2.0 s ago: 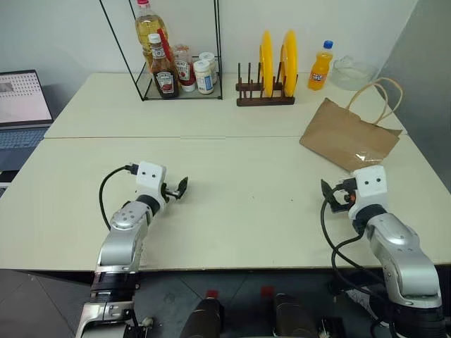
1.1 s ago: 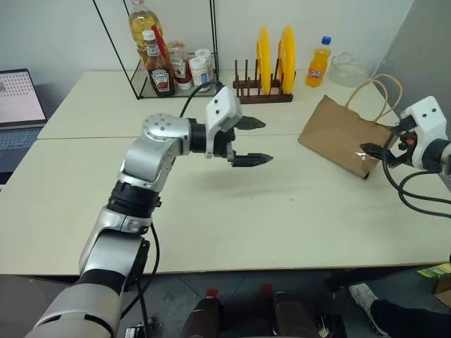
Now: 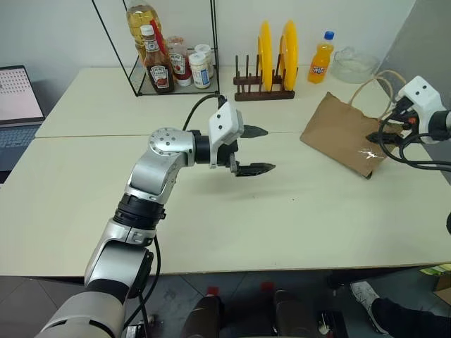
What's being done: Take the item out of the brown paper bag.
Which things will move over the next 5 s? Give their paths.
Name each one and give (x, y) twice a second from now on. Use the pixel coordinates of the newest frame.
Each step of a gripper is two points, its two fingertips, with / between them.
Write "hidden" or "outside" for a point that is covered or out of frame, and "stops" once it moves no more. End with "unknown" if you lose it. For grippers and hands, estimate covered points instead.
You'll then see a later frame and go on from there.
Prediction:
brown paper bag: (350, 130) (346, 129) (341, 129) (318, 126) (290, 129) (263, 132) (278, 139) (278, 138) (280, 137) (268, 132) (219, 144)
left gripper: (276, 166)/(268, 133) (273, 165)/(266, 132) (268, 163)/(260, 130) (244, 177)/(233, 149) (227, 174)/(211, 149) (209, 171)/(188, 149) (210, 170)/(189, 148) (214, 169)/(194, 146) (214, 173)/(194, 150) (211, 172)/(192, 148) (196, 186)/(174, 163)
right gripper: (365, 137)/(383, 118) (359, 134)/(372, 121) (355, 126)/(361, 120) (321, 116)/(324, 113) (292, 115)/(295, 112) (263, 115)/(266, 111) (295, 132)/(297, 130) (293, 146)/(302, 125) (292, 141)/(296, 134) (284, 133)/(287, 130) (237, 144)/(239, 142)

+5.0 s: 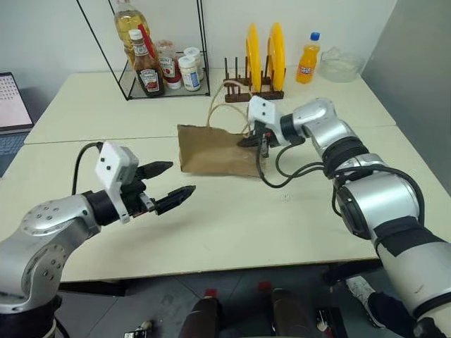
brown paper bag: (219, 144) (221, 148) (226, 148) (226, 153) (218, 173) (221, 202) (224, 210) (221, 206) stops
left gripper: (196, 186)/(174, 163) (190, 184)/(165, 163) (184, 113)/(156, 89) (209, 131)/(189, 120) (201, 173)/(203, 146) (204, 199)/(214, 167) (200, 241)/(225, 213) (214, 184)/(226, 150) (213, 234)/(238, 199) (211, 258)/(238, 231) (202, 261)/(230, 234)
right gripper: (237, 144)/(239, 142) (239, 148)/(242, 143) (257, 164)/(273, 146) (269, 169)/(297, 150) (291, 165)/(319, 149) (289, 170)/(314, 149) (283, 196)/(301, 170) (284, 199)/(302, 173) (282, 196)/(297, 170) (283, 219)/(297, 192) (283, 222)/(297, 194)

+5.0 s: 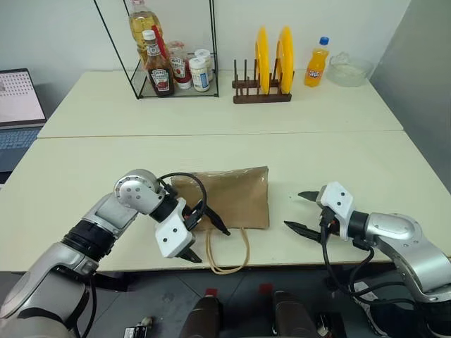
brown paper bag: (221, 206) (221, 206) (223, 192) (225, 177) (225, 175) (226, 175) (228, 178) (230, 175) stops
left gripper: (202, 261)/(230, 234) (219, 251)/(233, 236) (233, 203)/(237, 199) (238, 176)/(239, 173) (239, 173)/(239, 170) (240, 172)/(241, 170) (240, 154)/(241, 151) (239, 120)/(239, 117) (238, 122)/(239, 119) (239, 124)/(240, 121) (242, 126)/(243, 123)
right gripper: (283, 222)/(297, 194) (283, 218)/(297, 191) (291, 250)/(295, 214) (269, 245)/(269, 210) (254, 236)/(256, 206) (240, 228)/(240, 213) (242, 229)/(242, 227) (254, 237)/(252, 225) (265, 226)/(265, 201) (251, 197)/(255, 175) (238, 192)/(242, 171)

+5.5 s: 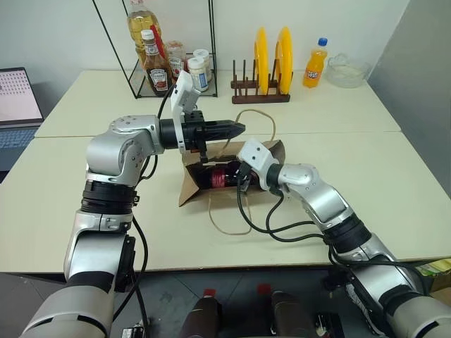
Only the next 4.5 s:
brown paper bag: (231, 173) (232, 174) (233, 176) (234, 177) (236, 175) (235, 171) (235, 168) (235, 164) (235, 157) (235, 151)
cola bottle with red label: (223, 177) (223, 179) (224, 180) (226, 183) (244, 183) (286, 181) (328, 178) (345, 177) stops
left gripper: (245, 129)/(245, 126) (246, 129)/(247, 127) (247, 130)/(248, 127) (248, 131)/(249, 128) (248, 131)/(249, 128) (247, 130)/(248, 127) (246, 129)/(247, 126) (234, 134)/(230, 130) (207, 150)/(191, 142) (180, 166)/(152, 155)
right gripper: (225, 187)/(229, 168) (226, 190)/(228, 169) (227, 191)/(228, 171) (228, 194)/(229, 173) (246, 194)/(249, 175) (285, 191)/(293, 174) (325, 188)/(337, 174) (336, 188)/(354, 174) (326, 187)/(351, 177) (315, 187)/(349, 179)

